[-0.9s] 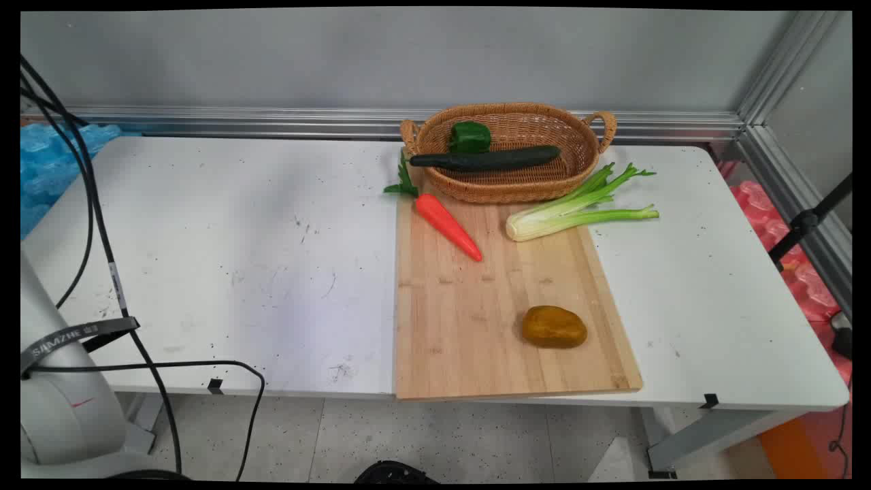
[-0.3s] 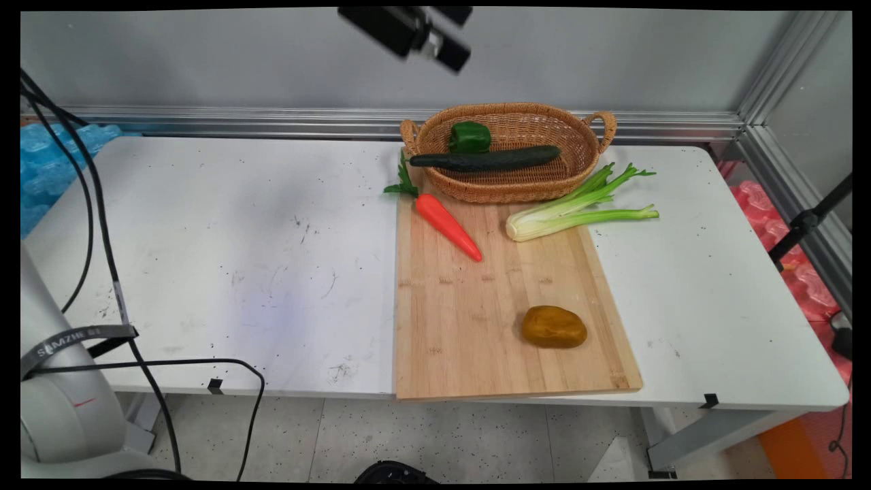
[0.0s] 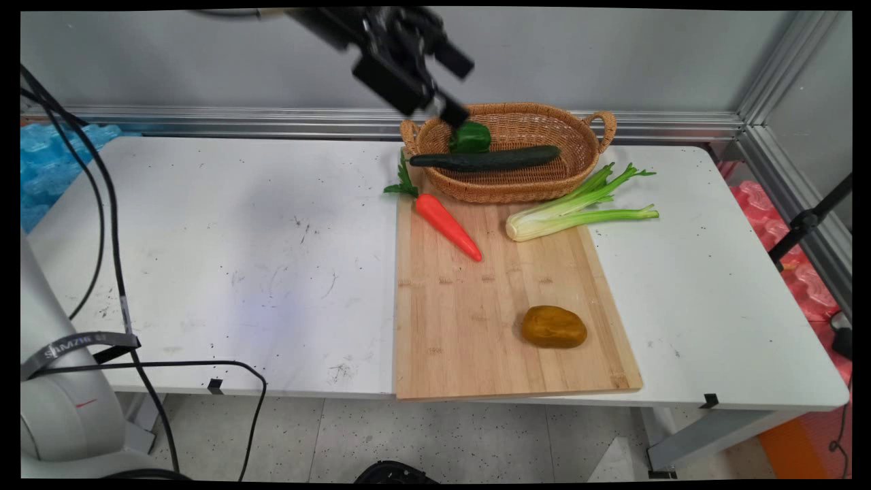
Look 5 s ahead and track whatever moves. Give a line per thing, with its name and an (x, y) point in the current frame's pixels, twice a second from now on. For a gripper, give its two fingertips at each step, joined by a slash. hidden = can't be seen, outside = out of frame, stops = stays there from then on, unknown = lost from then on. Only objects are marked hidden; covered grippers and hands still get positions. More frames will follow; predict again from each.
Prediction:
brown potato: (554, 327) (554, 327) (554, 327) (554, 327) (554, 327) (554, 327) (555, 327) (554, 318) (553, 279) (544, 206) (528, 137)
black robot gripper: (461, 118)/(467, 69) (476, 213)/(479, 157) (499, 283)/(501, 226) (512, 316)/(512, 261) (526, 333)/(527, 279) (543, 344)/(543, 291) (553, 344)/(549, 304) (552, 336)/(548, 300) (550, 297)/(547, 263) (541, 225)/(538, 191) (532, 150)/(527, 124)

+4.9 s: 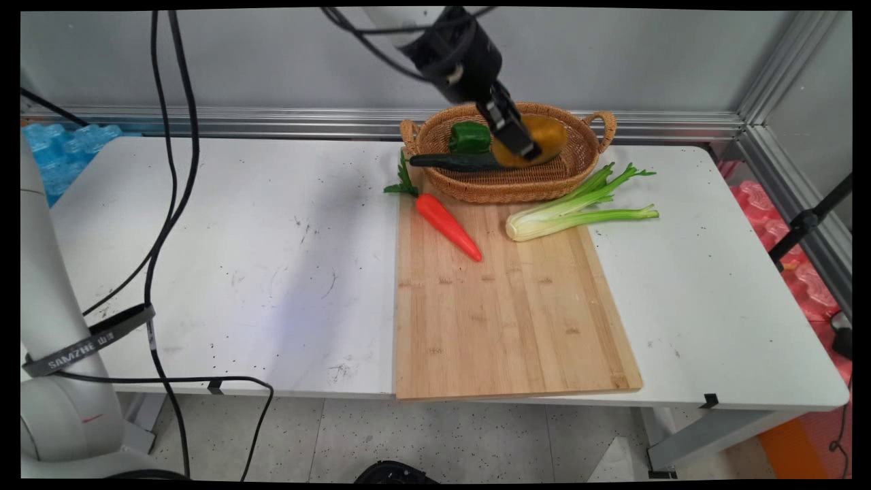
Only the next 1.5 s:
brown potato: (528, 142) (529, 112) (538, 119) (539, 133)
black robot gripper: (532, 154)/(527, 128) (535, 124)/(530, 102) (543, 130)/(538, 109) (547, 142)/(542, 121)

